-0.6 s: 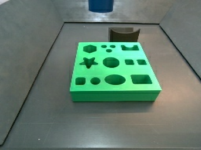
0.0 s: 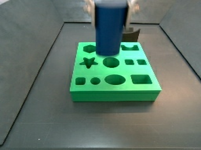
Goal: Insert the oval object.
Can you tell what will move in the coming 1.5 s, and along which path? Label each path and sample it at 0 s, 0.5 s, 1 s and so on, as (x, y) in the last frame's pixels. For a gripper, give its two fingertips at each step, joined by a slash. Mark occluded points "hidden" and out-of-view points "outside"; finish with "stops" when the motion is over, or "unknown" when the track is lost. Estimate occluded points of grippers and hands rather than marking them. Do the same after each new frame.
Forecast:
blue oval peg: (110, 27) (112, 52) (115, 64) (117, 73)
robot gripper: (94, 27)/(126, 28) (98, 54)/(127, 54) (102, 66)/(128, 66) (106, 74)/(130, 75)

